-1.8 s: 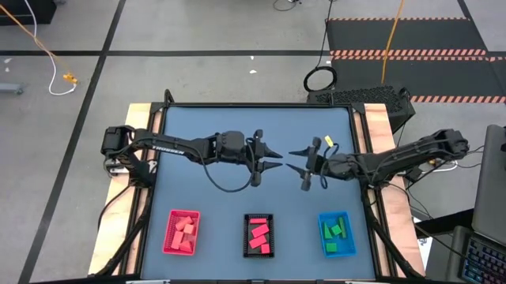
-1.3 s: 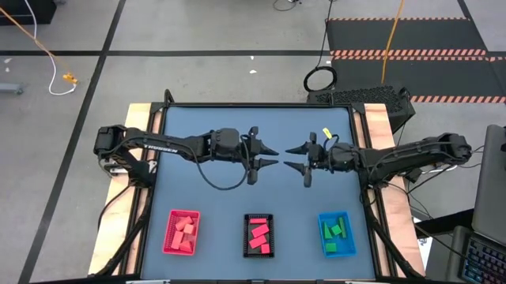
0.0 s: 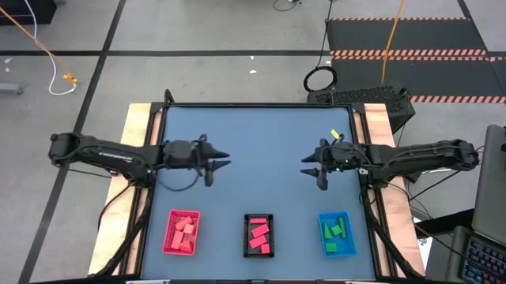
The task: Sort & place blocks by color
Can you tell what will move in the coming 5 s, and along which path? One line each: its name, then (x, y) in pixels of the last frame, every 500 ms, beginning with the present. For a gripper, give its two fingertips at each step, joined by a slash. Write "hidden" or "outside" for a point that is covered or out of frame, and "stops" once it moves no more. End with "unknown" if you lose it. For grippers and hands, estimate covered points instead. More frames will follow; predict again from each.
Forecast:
robot's left gripper: (230, 156)/(232, 162) (215, 165)/(215, 171) (210, 165)/(211, 170) (204, 158)/(204, 164) (197, 159)/(197, 165) (197, 160)/(197, 166) (197, 156)/(198, 162) stops
robot's right gripper: (301, 170)/(302, 162) (305, 175)/(306, 167) (307, 175)/(308, 167) (309, 178)/(309, 170) (311, 178)/(311, 169) (311, 178)/(311, 169) (316, 176)/(315, 169) (315, 173)/(315, 168) stops

